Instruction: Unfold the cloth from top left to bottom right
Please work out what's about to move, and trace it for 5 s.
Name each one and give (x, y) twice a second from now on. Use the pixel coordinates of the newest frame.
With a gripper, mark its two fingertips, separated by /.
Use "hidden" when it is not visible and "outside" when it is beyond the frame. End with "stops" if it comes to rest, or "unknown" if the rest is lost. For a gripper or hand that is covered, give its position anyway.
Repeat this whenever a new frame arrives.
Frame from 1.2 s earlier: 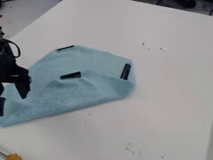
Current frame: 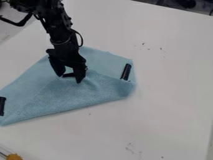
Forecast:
black robot gripper: (60, 76)/(79, 83) (61, 75)/(79, 82) (62, 76)/(81, 83) (67, 78)/(78, 83) (69, 78)/(76, 82) (62, 76)/(79, 84) (64, 78)/(76, 83) (68, 80)/(73, 82) (68, 80)/(71, 81) (61, 75)/(72, 80) (57, 77)/(71, 84)

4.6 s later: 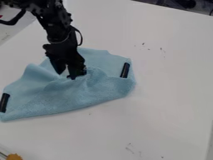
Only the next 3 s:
light blue cloth: (68, 84) (68, 84) (68, 84) (67, 85) (67, 86) (66, 89) (65, 91)
black robot gripper: (60, 74)/(73, 80) (56, 78)/(71, 85) (55, 81)/(68, 88) (57, 81)/(64, 85) (58, 89)/(61, 91) (57, 107)/(60, 110) (57, 116)/(61, 119)

